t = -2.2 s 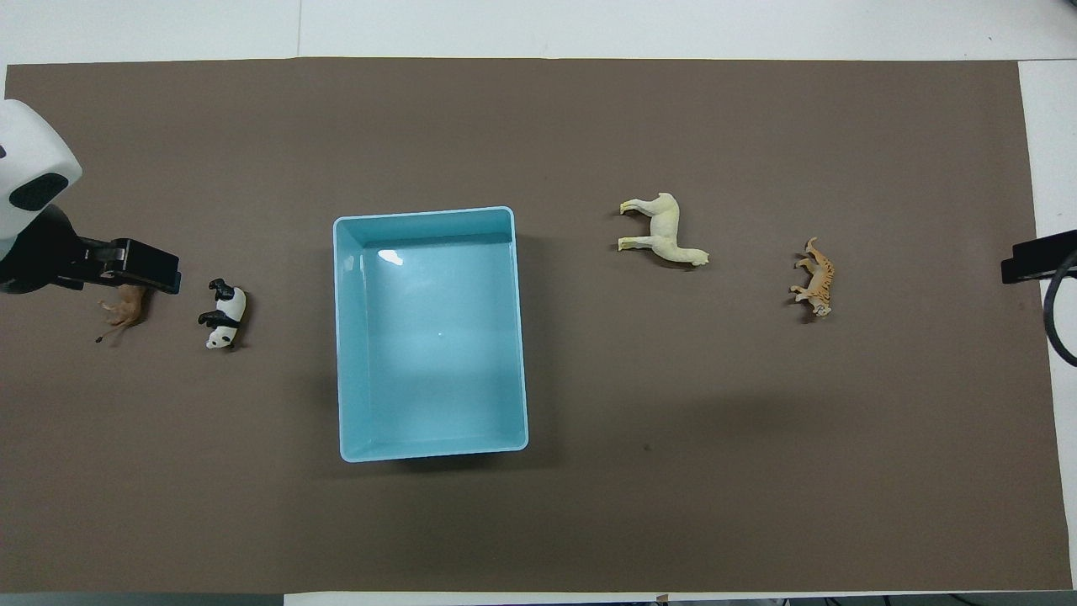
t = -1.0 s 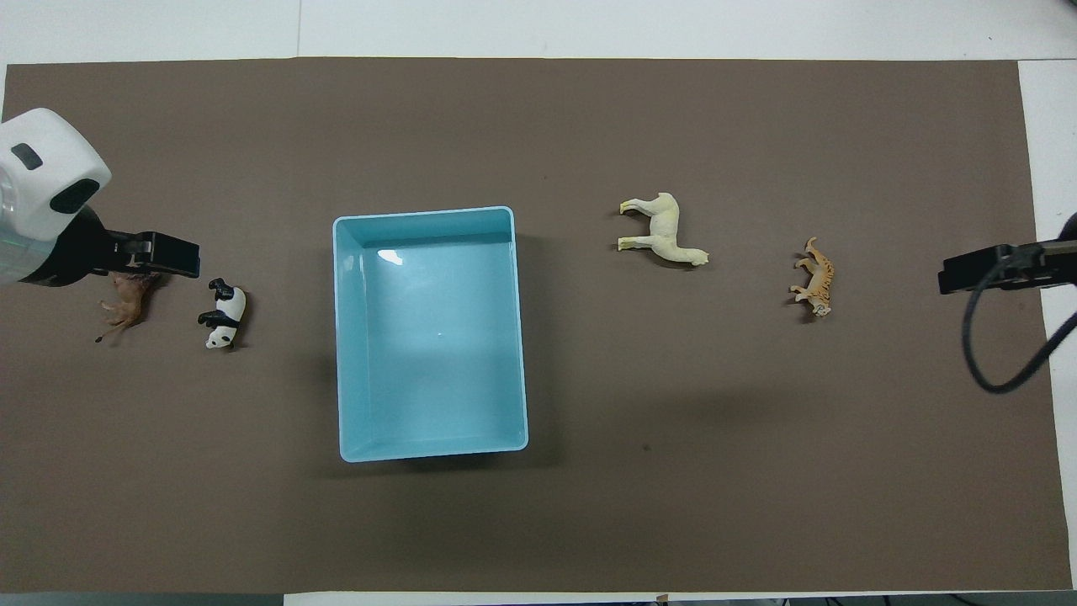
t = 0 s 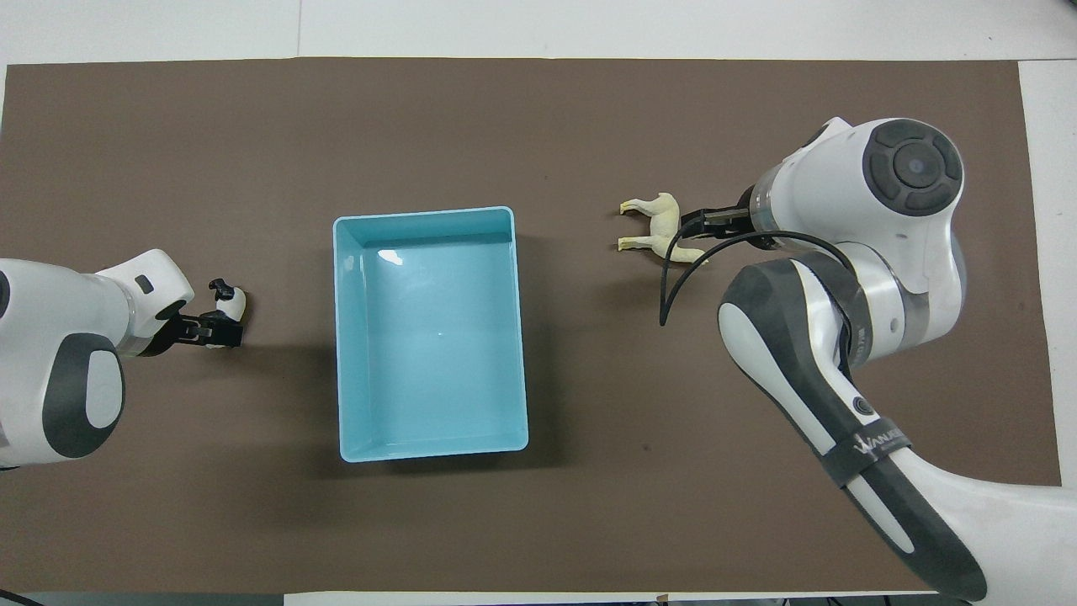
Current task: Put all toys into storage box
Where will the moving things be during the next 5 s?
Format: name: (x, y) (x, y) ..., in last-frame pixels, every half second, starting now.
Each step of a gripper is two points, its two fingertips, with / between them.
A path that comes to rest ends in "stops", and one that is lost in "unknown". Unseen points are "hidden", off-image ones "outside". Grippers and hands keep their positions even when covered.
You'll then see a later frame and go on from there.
black and white toy panda: (224, 315) (224, 315) (224, 315) (219, 301) (209, 269) hidden (447, 356) hidden hidden hidden (441, 380)
cream toy llama: (661, 231) (661, 231) (661, 231) (661, 230) (660, 229) (670, 219) (669, 204) hidden hidden hidden (456, 284)
robot's left gripper: (232, 333)/(171, 326) (243, 339)/(183, 336) (246, 343)/(198, 341) (235, 335)/(214, 335) (256, 293)/(230, 295) (414, 324)/(388, 329) (393, 301)/(322, 313) (166, 262)/(95, 254) (145, 272)/(81, 255) (136, 298)/(74, 283) (143, 312)/(83, 299)
robot's right gripper: (760, 225)/(694, 229) (711, 206)/(651, 206) (693, 221)/(635, 226) (690, 224)/(633, 230) (678, 230)/(647, 233) (684, 217)/(658, 219) (725, 198)/(693, 201) (556, 257)/(522, 258) (463, 297)/(434, 297) (493, 300)/(427, 292) (699, 193)/(626, 179)

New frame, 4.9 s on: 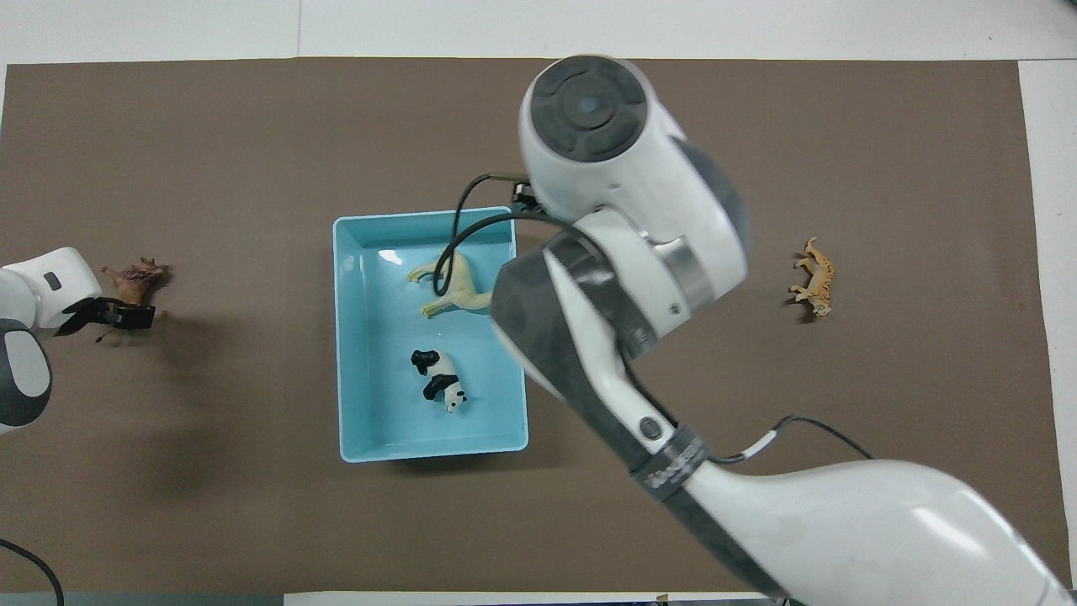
brown toy lion: (131, 296) (131, 296) (126, 278) (148, 250) (289, 255) (403, 349) (390, 387) stops
orange toy tiger: (816, 279) (816, 279) (816, 279) (816, 279) (815, 279) (808, 274) (773, 251) (561, 265) hidden hidden (493, 362)
robot's left gripper: (144, 311)/(85, 297) (151, 320)/(92, 307) (136, 313)/(118, 309) (160, 261)/(151, 260) (312, 263)/(305, 264) (408, 310)/(351, 318) (219, 283)/(133, 295) (197, 266)/(107, 277) (197, 265)/(108, 266) stops
robot's right gripper: (628, 219)/(554, 208) (804, 192)/(738, 170) (832, 251)/(775, 226) (835, 272)/(780, 249) (839, 275)/(785, 253) (821, 271)/(790, 258) (804, 240)/(766, 228) (587, 244)/(544, 230) (466, 324)/(427, 314) (505, 303)/(440, 282) (740, 164)/(661, 159)

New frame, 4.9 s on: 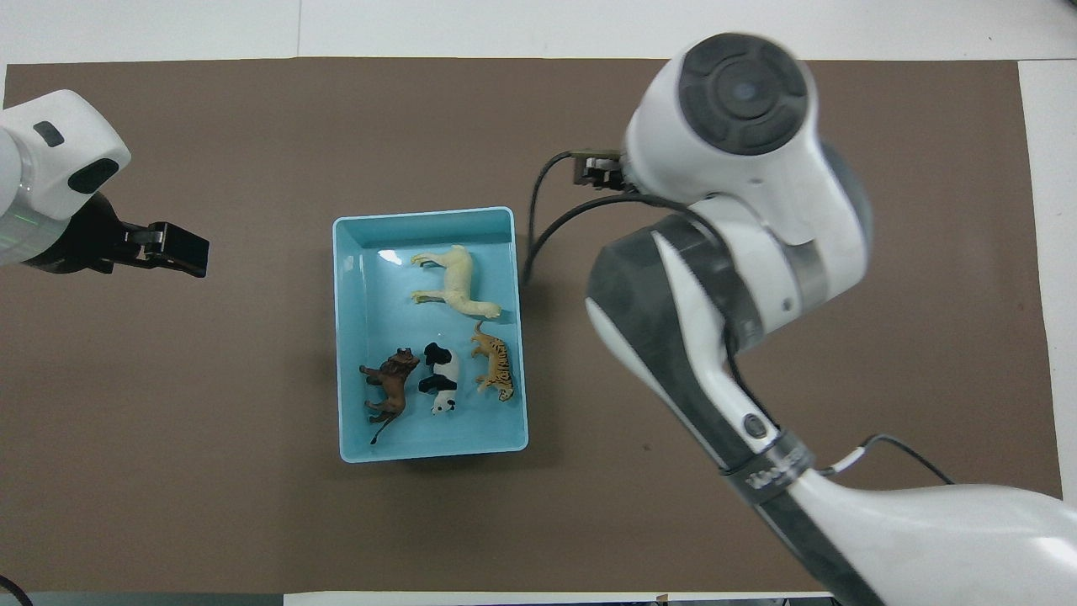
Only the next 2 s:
robot's right gripper: (668, 193)/(592, 185) (904, 147)/(818, 146) outside/(988, 241) outside/(995, 248) outside/(999, 261)

